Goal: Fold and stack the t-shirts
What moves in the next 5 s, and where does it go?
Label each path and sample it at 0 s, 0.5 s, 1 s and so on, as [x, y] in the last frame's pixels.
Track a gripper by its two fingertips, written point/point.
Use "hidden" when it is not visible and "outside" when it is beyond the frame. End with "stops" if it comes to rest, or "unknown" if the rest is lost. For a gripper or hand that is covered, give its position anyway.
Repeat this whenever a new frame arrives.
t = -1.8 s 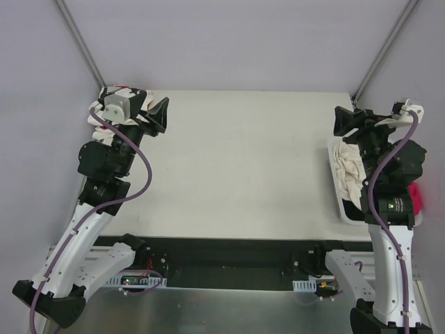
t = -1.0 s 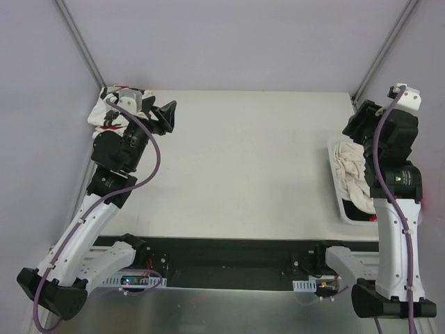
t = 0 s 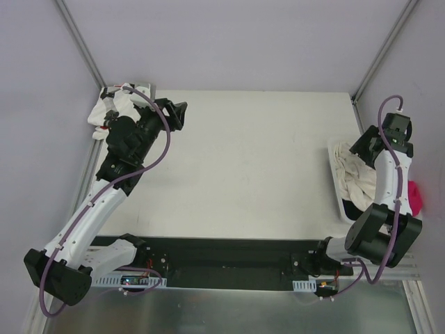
cream t-shirt: [360, 176] [360, 176] [360, 176] [358, 157] [297, 150] [219, 148] [223, 157] [226, 161] stops
robot's left gripper: [168, 98]/[186, 102] [178, 95]/[195, 99] [180, 94]/[196, 98] [184, 100]/[199, 103] [197, 119]/[210, 121] [195, 135]/[208, 136] [190, 128]/[203, 130] [188, 131]/[202, 133] [186, 133]/[200, 136] [183, 130]/[197, 133] [183, 130]/[197, 133]
robot's right gripper: [354, 153]/[366, 162] [352, 163]/[363, 173] [356, 167]/[356, 167] [365, 107]/[365, 107] [269, 70]/[269, 70] [234, 91]/[234, 91] [268, 102]/[277, 104] [259, 140]/[269, 141] [251, 180]/[260, 180] [270, 185]/[281, 187] [267, 189]/[277, 192]

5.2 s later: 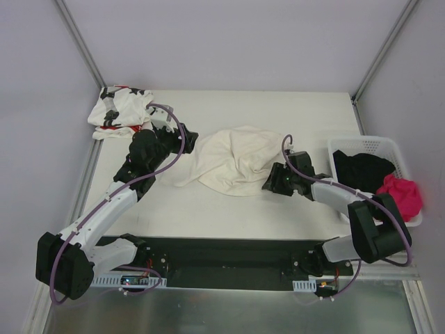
cream t-shirt: [226, 161] [224, 159] [227, 154] [249, 139] [264, 133] [265, 135] [268, 136] [269, 138] [270, 139] [270, 139] [264, 137]
robot's left gripper: [183, 130]/[197, 133] [181, 130]/[196, 132] [182, 131]/[196, 133] [186, 138]/[200, 141] [198, 145]/[210, 147] [235, 152]/[243, 160] [253, 163]/[263, 179] [249, 150]/[265, 165] [256, 151]/[263, 158] [258, 152]/[258, 152] [244, 102]/[245, 103]
robot's right gripper: [263, 188]/[272, 190] [259, 189]/[259, 189] [247, 140]/[247, 140] [278, 48]/[278, 48] [288, 60]/[288, 60] [285, 62]/[285, 62] [287, 65]/[287, 65] [285, 73]/[285, 73] [286, 72]/[286, 72] stops

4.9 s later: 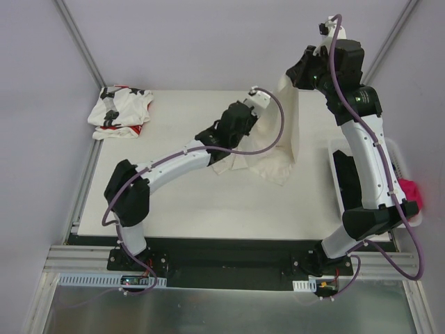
cream t-shirt: [266, 138] [254, 131] [224, 121] [207, 115] [211, 123] [219, 137] [219, 146] [218, 151] [222, 154] stops
robot's left gripper: [246, 112]/[247, 113] [218, 62]/[219, 63] [173, 44]/[174, 44] [156, 35]/[157, 35] [172, 61]/[173, 61] [190, 87]/[191, 87] [211, 105]/[212, 106] [225, 109]/[225, 109] [268, 133]/[268, 134] [269, 149]/[284, 157] [233, 105]/[251, 112]
robot's right gripper: [289, 72]/[289, 72] [286, 74]/[286, 74] [285, 81]/[285, 81] [283, 88]/[283, 88] [295, 97]/[295, 97] [308, 103]/[308, 103] [291, 100]/[306, 103] [262, 114]/[274, 116] [274, 106]/[287, 108] [290, 104]/[303, 107] [291, 115]/[298, 117]

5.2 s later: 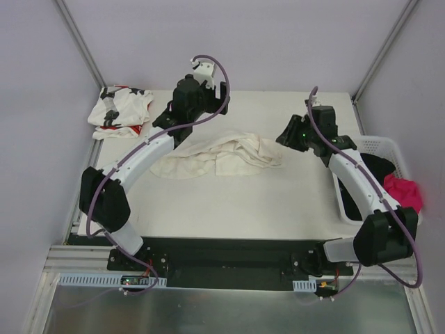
robot's left gripper: [208, 92]/[229, 98] [198, 113]/[219, 118] [195, 113]/[216, 117] [195, 113]/[216, 117] [194, 116]/[215, 120] [193, 116]/[215, 121] [194, 116]/[215, 120] [194, 117]/[215, 121] stops
robot's right gripper: [277, 140]/[284, 142] [258, 153]/[265, 155] [251, 145]/[257, 147] [246, 149]/[251, 151] [268, 146]/[274, 149] [275, 146]/[281, 148] [271, 144]/[281, 148] [270, 144]/[281, 148] [270, 145]/[281, 148] [273, 143]/[283, 145] [275, 135]/[285, 137]

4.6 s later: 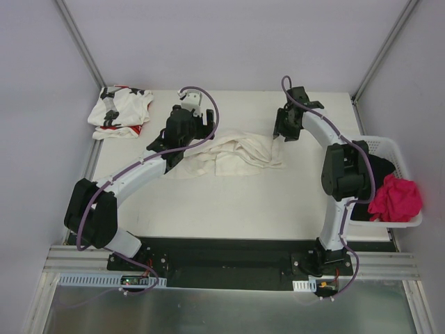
cream t-shirt: [220, 154] [220, 154] [220, 154] [220, 154] [220, 154] [241, 157] [245, 157] stops
robot's left gripper: [193, 120]/[214, 123] [195, 120]/[215, 124] [196, 123]/[216, 126] [196, 121]/[216, 125] [195, 121]/[215, 124] [190, 121]/[210, 123] [188, 108]/[207, 110] [199, 118]/[214, 119] [202, 123]/[216, 122] [201, 131]/[213, 130] [206, 132]/[207, 132]
robot's right gripper: [275, 138]/[285, 140] [274, 136]/[284, 138] [272, 137]/[282, 139] [273, 143]/[276, 143] [277, 143]/[277, 143] [305, 150]/[305, 150] [310, 149]/[310, 149] [306, 148]/[306, 148] [305, 147]/[305, 147] [305, 146]/[305, 146] [306, 141]/[306, 141]

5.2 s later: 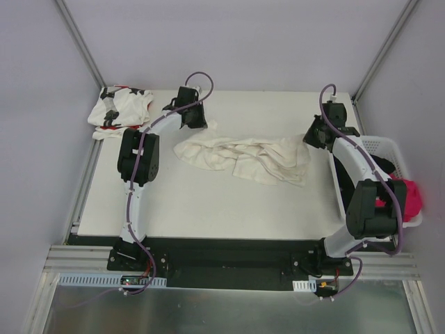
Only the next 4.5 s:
cream t-shirt: [245, 155] [238, 139] [235, 112] [217, 86] [218, 103] [221, 116] [224, 126] [231, 134] [246, 140] [255, 144]
robot's left gripper: [207, 125]/[208, 125] [202, 84]/[202, 84] [190, 58]/[191, 58] [141, 9]/[142, 9] [122, 21]/[123, 21] [124, 31]/[125, 32] [170, 74]/[171, 74] [202, 101]/[203, 101] [243, 156]/[244, 156] [256, 162]/[260, 163]
robot's right gripper: [305, 140]/[305, 140] [297, 142]/[297, 142] [300, 88]/[300, 88] [330, 23]/[330, 23] [331, 49]/[331, 49] [333, 47]/[333, 47] [304, 62]/[304, 62] [298, 63]/[298, 63] [294, 61]/[294, 61] [299, 60]/[299, 60]

